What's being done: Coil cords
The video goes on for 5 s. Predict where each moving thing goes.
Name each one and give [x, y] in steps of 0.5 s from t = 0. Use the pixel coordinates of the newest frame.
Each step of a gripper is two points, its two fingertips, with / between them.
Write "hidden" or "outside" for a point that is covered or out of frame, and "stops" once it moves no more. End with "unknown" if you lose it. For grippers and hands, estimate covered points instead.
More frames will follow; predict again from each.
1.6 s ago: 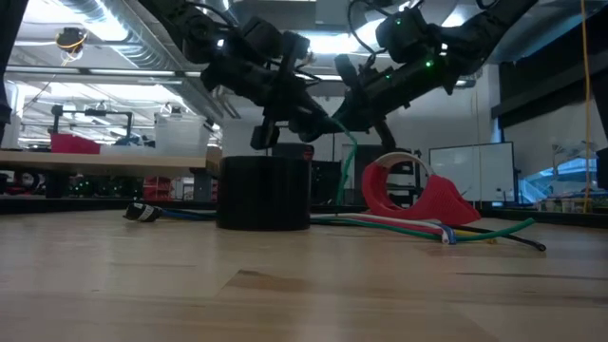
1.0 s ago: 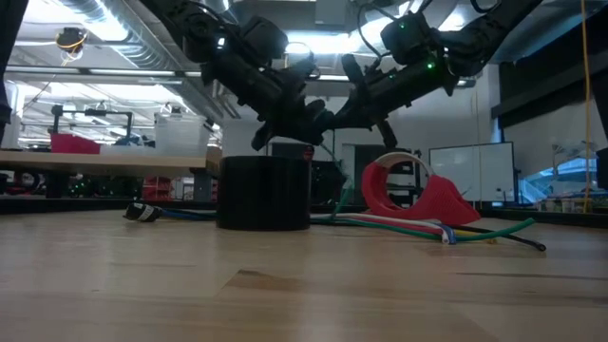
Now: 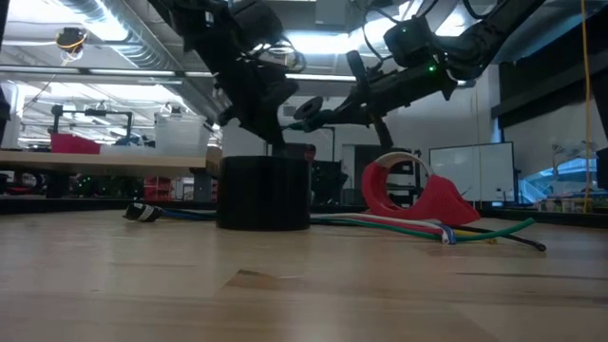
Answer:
green cord: [283, 148] [300, 147] [316, 145] [323, 144] [321, 140] [334, 136] [333, 142] [330, 141] [328, 133] [326, 125] [324, 123]
black spool: [308, 114] [306, 110] [305, 107] [304, 105] [302, 89] [303, 80] [303, 73] [303, 59] [304, 42] [304, 24] [302, 18]
robot's left gripper: [279, 149]/[279, 149] [250, 149]/[250, 149] [230, 155]/[230, 155] [255, 138]/[256, 136] [277, 131]/[283, 119] [310, 137]/[315, 127] [315, 142]/[322, 135] [312, 139]/[320, 133] [319, 122]/[326, 115] stops
robot's right gripper: [328, 120]/[328, 121] [325, 117]/[325, 117] [324, 115]/[324, 116] [322, 112]/[322, 112] [319, 101]/[319, 101] [317, 87]/[317, 88] [317, 85]/[317, 85] [316, 61]/[316, 61] [313, 43]/[313, 43] [314, 33]/[314, 33] [311, 26]/[311, 27]

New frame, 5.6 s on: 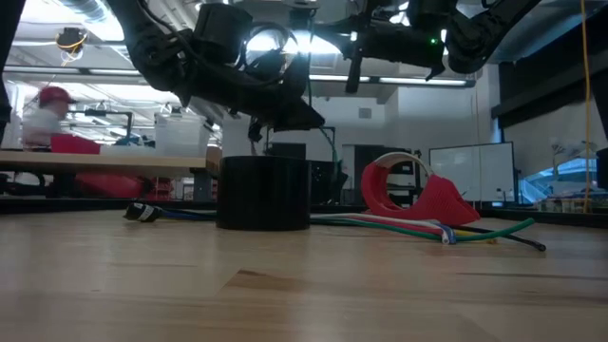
green cord: [322, 128] [296, 130] [269, 133] [269, 134] [280, 135] [304, 138] [316, 130] [329, 122] [324, 118] [321, 116] [319, 114]
black spool: [302, 19] [303, 62] [303, 105] [305, 123] [312, 136] [330, 153] [320, 138] [310, 123] [304, 104] [300, 92] [300, 88]
robot's left gripper: [323, 124]/[323, 123] [281, 160]/[281, 159] [245, 161]/[246, 161] [251, 157]/[251, 157] [269, 153]/[269, 153] [297, 132]/[297, 132] [314, 122]/[314, 122] [326, 110]/[326, 110] [327, 110]/[328, 109] [323, 115]/[324, 114] [327, 112]/[328, 111]
robot's right gripper: [311, 29]/[311, 30] [314, 70]/[314, 70] [321, 114]/[321, 114] [328, 137]/[328, 137] [329, 140]/[329, 140] [350, 158]/[350, 158] [340, 147]/[340, 147] [327, 128]/[327, 128] [320, 111]/[320, 111] [315, 97]/[315, 98] [312, 94]/[312, 94]

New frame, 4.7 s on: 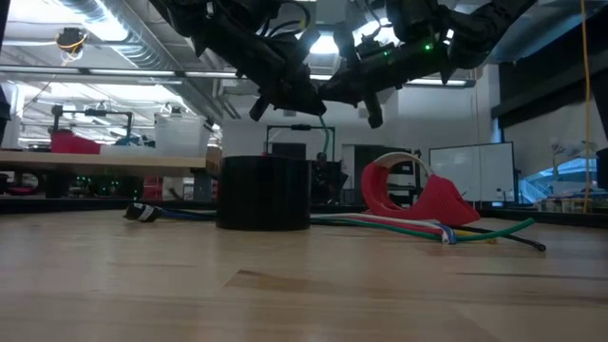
green cord: [320, 115] [318, 114] [317, 112] [310, 109] [303, 104] [299, 104] [295, 108] [288, 120] [287, 139] [287, 154] [289, 151]
black spool: [299, 89] [300, 88] [300, 86] [300, 85] [299, 84] [298, 84] [298, 87] [299, 101] [310, 130] [317, 152] [312, 145]
robot's left gripper: [323, 114]/[325, 113] [325, 115]/[326, 114] [325, 114]/[326, 113] [318, 123]/[325, 117] [307, 136]/[313, 131] [282, 154]/[288, 151] [280, 155]/[281, 154] [249, 167]/[249, 167] [234, 173]/[234, 173] [257, 169]/[258, 169] [273, 158]/[273, 158]
robot's right gripper: [313, 94]/[313, 94] [312, 94]/[312, 94] [312, 93]/[312, 93] [311, 90]/[311, 90] [311, 91]/[311, 91] [310, 91]/[310, 91] [311, 91]/[311, 91] [314, 108]/[314, 108] [329, 140]/[329, 140] [340, 162]/[340, 162] [334, 155]/[334, 155]

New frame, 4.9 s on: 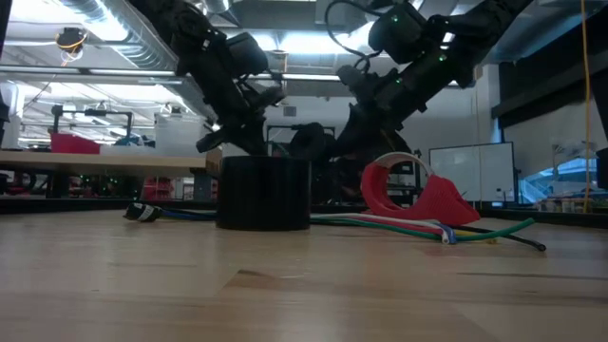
green cord: [287, 151] [299, 153] [310, 155] [318, 155] [318, 136] [316, 132] [313, 131] [310, 130] [299, 121] [296, 117] [289, 99]
black spool: [311, 143] [318, 149] [326, 156] [326, 150] [320, 133] [316, 129] [313, 130] [310, 130] [298, 120] [295, 116] [288, 98]
robot's left gripper: [265, 164]/[265, 164] [285, 150]/[285, 150] [301, 136]/[301, 136] [317, 124]/[317, 124] [344, 116]/[344, 116] [338, 127]/[338, 127] [338, 129]/[338, 129] [329, 132]/[330, 132] [321, 122]/[321, 122] [312, 120]/[313, 120] [305, 105]/[305, 105]
robot's right gripper: [334, 155]/[334, 155] [341, 161]/[341, 161] [348, 164]/[348, 164] [343, 156]/[343, 156] [338, 143]/[338, 143] [332, 137]/[332, 137] [331, 140]/[331, 140] [328, 139]/[328, 139] [318, 128]/[318, 128] [315, 125]/[315, 125] [305, 108]/[305, 108]

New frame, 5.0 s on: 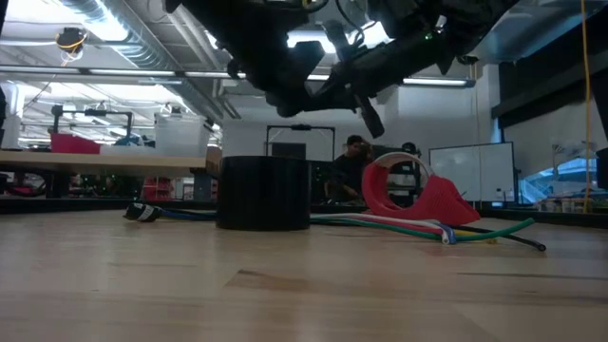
green cord: [289, 99] [292, 97] [295, 95] [309, 127] [324, 160] [327, 174] [323, 177] [320, 179] [320, 179] [314, 175] [300, 166]
black spool: [288, 98] [292, 95] [295, 91] [317, 136] [339, 181] [347, 201] [346, 204] [346, 207] stops
robot's left gripper: [305, 105]/[305, 105] [305, 94]/[305, 94] [302, 88]/[302, 88] [297, 94]/[297, 94] [296, 95]/[296, 95] [280, 114]/[280, 114] [280, 114]/[281, 114] [280, 114]/[280, 114] [280, 114]/[281, 114] [279, 115]/[279, 115] [255, 92]/[255, 92]

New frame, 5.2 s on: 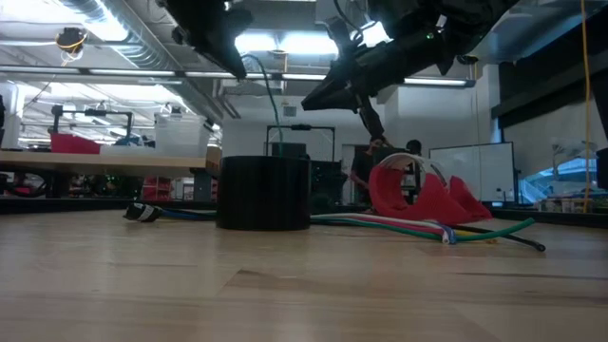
green cord: [283, 155] [295, 160] [295, 161] [295, 161] [253, 164] [212, 168] [212, 167] [223, 165] [234, 162] [239, 162] [241, 163]
robot's left gripper: [244, 77]/[244, 77] [224, 117]/[225, 117] [220, 128]/[220, 128] [219, 128]/[220, 128] [209, 96]/[211, 96] [167, 95]/[169, 95] [155, 120]/[157, 119] [177, 110]/[178, 108] [206, 96]/[207, 94] [209, 109]/[209, 106] [208, 106]/[208, 103]
robot's right gripper: [304, 106]/[305, 109] [307, 56]/[308, 60] [306, 60]/[307, 64] [302, 51]/[309, 71] [317, 41]/[326, 65] [381, 45]/[390, 65] [418, 111]/[425, 130] [375, 104]/[380, 124] [323, 132]/[330, 149] [288, 150]/[298, 162] [291, 147]/[303, 157]

